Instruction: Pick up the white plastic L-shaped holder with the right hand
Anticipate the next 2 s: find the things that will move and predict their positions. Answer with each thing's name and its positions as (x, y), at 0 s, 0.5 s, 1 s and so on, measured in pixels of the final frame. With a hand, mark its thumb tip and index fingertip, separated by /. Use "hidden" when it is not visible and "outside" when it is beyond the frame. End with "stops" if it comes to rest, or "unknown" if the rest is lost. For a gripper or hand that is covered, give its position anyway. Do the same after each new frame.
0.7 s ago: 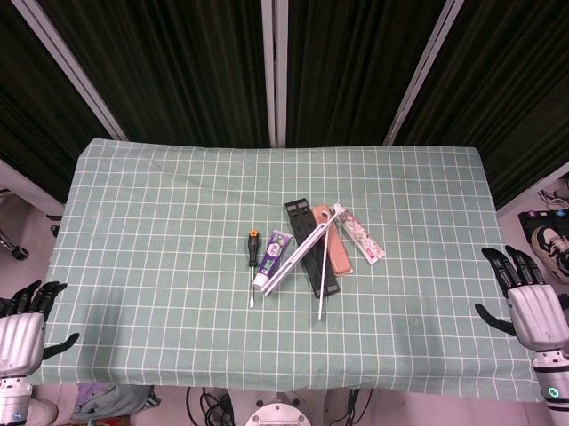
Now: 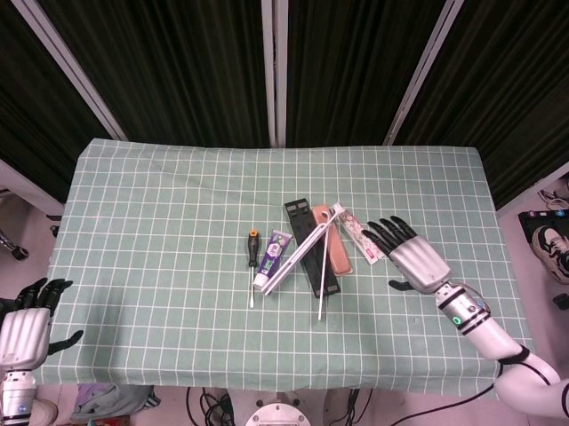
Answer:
white plastic L-shaped holder: (308, 255) (308, 255) (306, 258) (287, 261) (262, 258)
left robot hand: (83, 332)/(72, 282) (68, 340)/(52, 292) (62, 344)/(46, 296) (60, 346)/(42, 299) (57, 348)/(39, 301)
right robot hand: (389, 283)/(363, 232) (336, 274)/(305, 242) (310, 266)/(287, 245) (291, 264)/(273, 250) (272, 263)/(252, 248)

